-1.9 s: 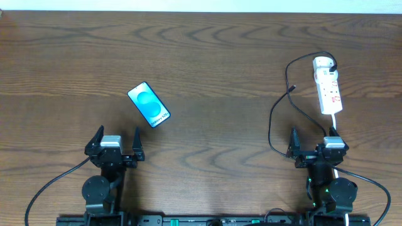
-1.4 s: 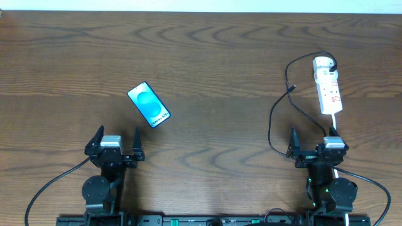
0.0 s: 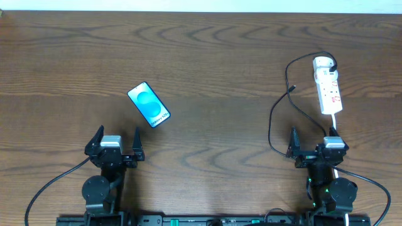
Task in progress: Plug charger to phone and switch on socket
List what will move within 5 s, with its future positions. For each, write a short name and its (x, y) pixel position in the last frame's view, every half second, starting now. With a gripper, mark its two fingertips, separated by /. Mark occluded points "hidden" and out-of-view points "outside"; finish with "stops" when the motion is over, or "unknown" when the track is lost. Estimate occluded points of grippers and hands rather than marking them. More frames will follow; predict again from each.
robot's left gripper: (105, 128)/(137, 129) (105, 128)/(137, 129) (105, 128)/(137, 129) (105, 125)/(138, 127) (105, 123)/(137, 124) (100, 107)/(133, 106) (97, 101)/(132, 98) (99, 105)/(133, 101) (84, 97)/(117, 83) (84, 89)/(115, 71) (118, 94)/(146, 80)

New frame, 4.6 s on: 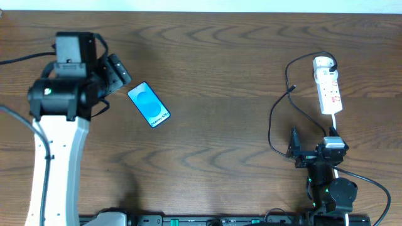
robot's left gripper: (89, 88)/(120, 71) (123, 97)/(150, 83) (128, 100)/(155, 85) (130, 102)/(156, 89) (131, 107)/(155, 93) (135, 110)/(158, 96) (139, 112)/(163, 98) (140, 114)/(162, 98) (140, 114)/(161, 98) (141, 112)/(159, 99) (141, 111)/(157, 100)

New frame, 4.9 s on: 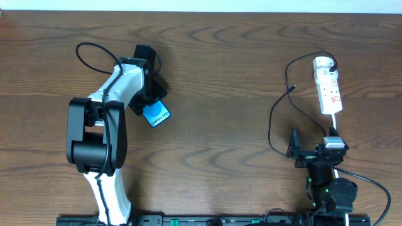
blue-screen Galaxy smartphone: (149, 105) (147, 105) (164, 104) (200, 107) (224, 103) stops
robot's left gripper: (142, 112)/(157, 100) (140, 112)/(157, 101) (157, 109)/(173, 95) (196, 113)/(211, 100) (219, 110)/(231, 92) stops
robot's right gripper: (294, 128)/(329, 127) (294, 128)/(329, 127) (294, 128)/(329, 127) (294, 128)/(329, 127) (294, 128)/(329, 127) (294, 128)/(329, 127) (294, 128)/(329, 127) (294, 128)/(329, 127) (290, 128)/(320, 128) (299, 123)/(300, 133) (307, 120)/(318, 124)

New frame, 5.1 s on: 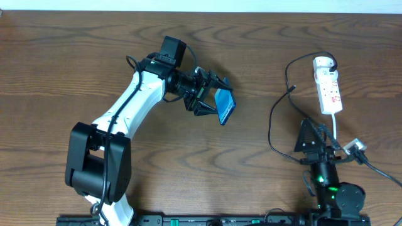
blue-screen Galaxy smartphone: (225, 102) (225, 101) (225, 100) (225, 100) (225, 100) (227, 100) (228, 99) (244, 87) (242, 85) (229, 91) (226, 93)
robot's left gripper: (220, 109)/(231, 90) (221, 107)/(232, 88) (221, 107)/(232, 88) (221, 107)/(232, 88) (221, 107)/(232, 88) (221, 107)/(232, 88) (216, 99)/(230, 74) (151, 79)/(159, 55) (100, 154)/(130, 136) (120, 127)/(133, 107) (175, 106)/(179, 87)
robot's right gripper: (306, 120)/(320, 124) (296, 90)/(323, 95) (225, 110)/(253, 111) (215, 107)/(242, 113) (220, 100)/(232, 104) (226, 102)/(228, 102) (230, 101)/(230, 101) (262, 86)/(262, 86) (241, 94)/(241, 94) (237, 98)/(237, 98) (237, 99)/(237, 99)

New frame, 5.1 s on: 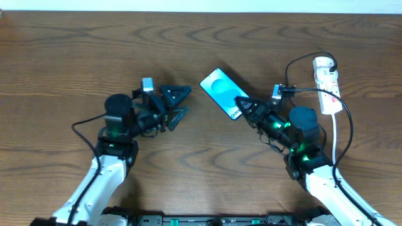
blue-screen Galaxy smartphone: (225, 94) (210, 100) (202, 98) (195, 97) (192, 98) (190, 99) (190, 98) (189, 98) (188, 97) (203, 84) (204, 87)
robot's left gripper: (187, 107)/(191, 88) (195, 102)/(196, 85) (200, 102)/(200, 88) (202, 101)/(202, 94) (200, 96)/(200, 92) (196, 92)/(196, 91) (195, 98)/(195, 97) (189, 111)/(189, 110) (193, 92)/(193, 91) (209, 81)/(209, 80) (211, 85)/(211, 84)
robot's right gripper: (236, 99)/(236, 99) (217, 108)/(217, 108) (209, 105)/(209, 105) (204, 104)/(204, 104) (203, 105)/(203, 105) (202, 105)/(202, 105) (202, 109)/(205, 117) (217, 101)/(236, 106) (253, 90)/(281, 103) (263, 87)/(291, 99) (268, 92)/(286, 103)

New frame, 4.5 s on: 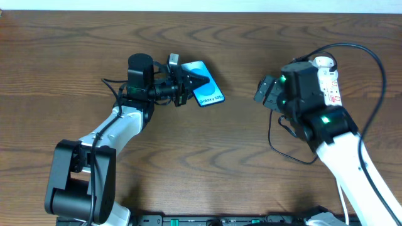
blue-screen Galaxy smartphone: (203, 83) (204, 86) (205, 88) (205, 88) (205, 88) (205, 88) (205, 88) (209, 83) (210, 76) stops
black charger cable: (294, 107) (294, 107) (292, 108) (290, 112) (290, 112) (290, 112) (290, 116) (285, 122) (279, 124) (274, 122) (274, 121)
robot's left gripper: (208, 80)/(208, 79) (211, 85)/(211, 84) (211, 85)/(211, 84) (211, 85)/(211, 85) (211, 85)/(211, 85) (211, 85)/(211, 85) (211, 85)/(211, 84) (216, 80)/(216, 79) (217, 73)/(217, 72) stops
robot's right gripper: (262, 84)/(291, 96) (268, 93)/(287, 104) (267, 98)/(275, 104) (246, 121)/(258, 120) (253, 101)/(266, 106) (259, 105)/(259, 105) (252, 110)/(252, 110) (253, 135)/(253, 135) (237, 145)/(237, 145) (224, 132)/(224, 132) (223, 130)/(223, 130)

